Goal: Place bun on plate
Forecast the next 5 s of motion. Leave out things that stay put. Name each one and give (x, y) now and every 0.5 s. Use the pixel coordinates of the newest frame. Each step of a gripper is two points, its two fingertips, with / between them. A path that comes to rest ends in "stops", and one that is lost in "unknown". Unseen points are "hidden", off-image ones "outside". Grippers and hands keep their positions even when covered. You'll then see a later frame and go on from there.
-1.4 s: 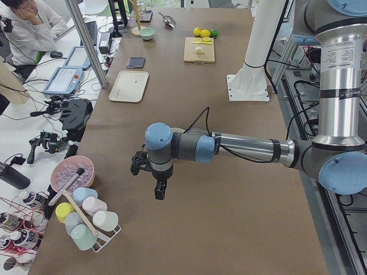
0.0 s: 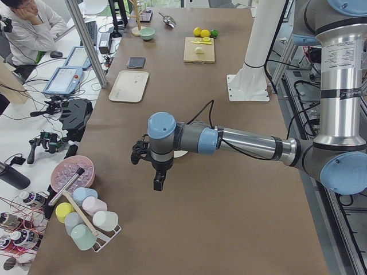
round cream plate: (175, 143) (175, 143) (175, 143) (175, 143) (175, 143) (175, 143) (175, 143) (175, 143) (175, 143) (175, 141) (172, 122)
left gripper: (157, 191)/(158, 188) (151, 188)/(152, 185) (145, 186)/(147, 183) (139, 183)/(141, 181) (145, 179)/(146, 176) (151, 174)/(153, 171) (158, 169)/(159, 166) (161, 167)/(162, 163) (164, 166)/(165, 162) (166, 162)/(167, 157) (163, 141)/(165, 137)

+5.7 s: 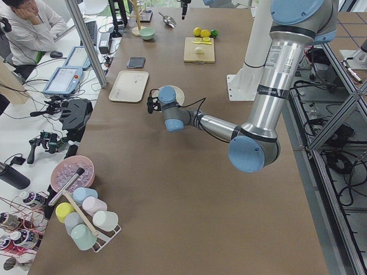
round cream plate: (170, 97) (174, 93) (179, 89) (183, 87) stops
small pale bun: (199, 50) (199, 50) (199, 50) (199, 50) (199, 50) (199, 50) (199, 50) (198, 51) (196, 53) (189, 62) (184, 73)
left gripper: (163, 111)/(163, 108) (170, 106)/(170, 103) (176, 100)/(177, 97) (178, 98)/(178, 95) (159, 110)/(160, 107) (147, 121)/(147, 118) (140, 132)/(140, 129) (137, 136)/(138, 133) (137, 136)/(138, 133) (138, 138)/(139, 135) (141, 142)/(141, 139)
right gripper: (183, 19)/(183, 18) (183, 20)/(183, 18) (182, 20)/(183, 18) (182, 22)/(183, 21) (185, 33)/(185, 31) (189, 42)/(190, 40) (196, 50)/(196, 47) (197, 54)/(198, 51) (195, 56)/(196, 52) (188, 65)/(189, 61) (183, 75)/(184, 72)

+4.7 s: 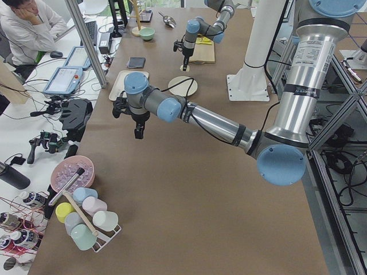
small pale bun: (185, 68) (183, 77) (182, 87) stops
left gripper: (139, 139)/(139, 136) (142, 146)/(143, 142) (145, 153)/(146, 149) (150, 166)/(150, 163) (158, 187)/(158, 183) (165, 204)/(165, 200) stops
right gripper: (184, 71)/(185, 68) (182, 78)/(183, 75) (180, 85)/(182, 82) (177, 83)/(178, 81) (171, 72)/(172, 69) (168, 56)/(169, 53) (175, 39)/(176, 36) (182, 22)/(183, 20) (188, 8)/(188, 6) outside outside

